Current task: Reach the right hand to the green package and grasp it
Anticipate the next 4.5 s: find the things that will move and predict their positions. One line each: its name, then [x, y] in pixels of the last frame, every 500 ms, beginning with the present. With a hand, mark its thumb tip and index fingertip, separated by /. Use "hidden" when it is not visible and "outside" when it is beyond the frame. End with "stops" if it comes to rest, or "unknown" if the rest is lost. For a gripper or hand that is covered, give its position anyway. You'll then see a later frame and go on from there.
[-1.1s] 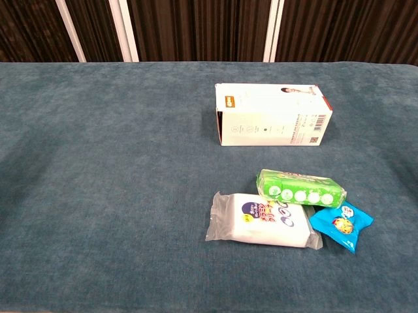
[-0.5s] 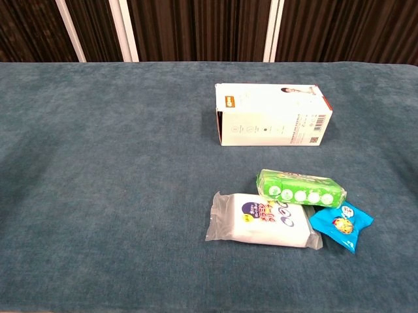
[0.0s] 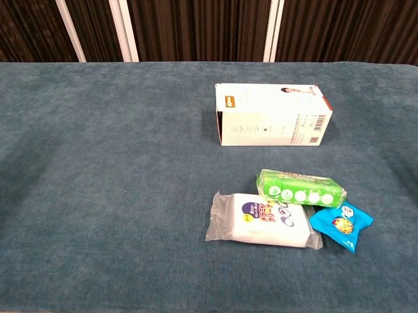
green package: [301, 188] [301, 188] [301, 188] [301, 188] [298, 185] [296, 182] [296, 183] [295, 183] [295, 187] [298, 163]
white sponge in clear wrapper: [264, 220] [264, 220] [264, 220] [261, 220] [248, 219] [238, 217] [231, 223] [229, 221] [220, 219] [220, 220]
blue snack packet: [342, 224] [342, 224] [342, 224] [338, 222] [319, 211] [308, 204] [307, 206] [307, 209] [304, 217] [304, 215]
right robot hand: outside outside [397, 230]/[358, 146] [354, 226]/[323, 148] [326, 215]/[298, 140] [309, 203]/[286, 137] [304, 201]/[280, 139] [300, 206]/[275, 152] [290, 205]/[270, 162] [293, 180]/[274, 136]

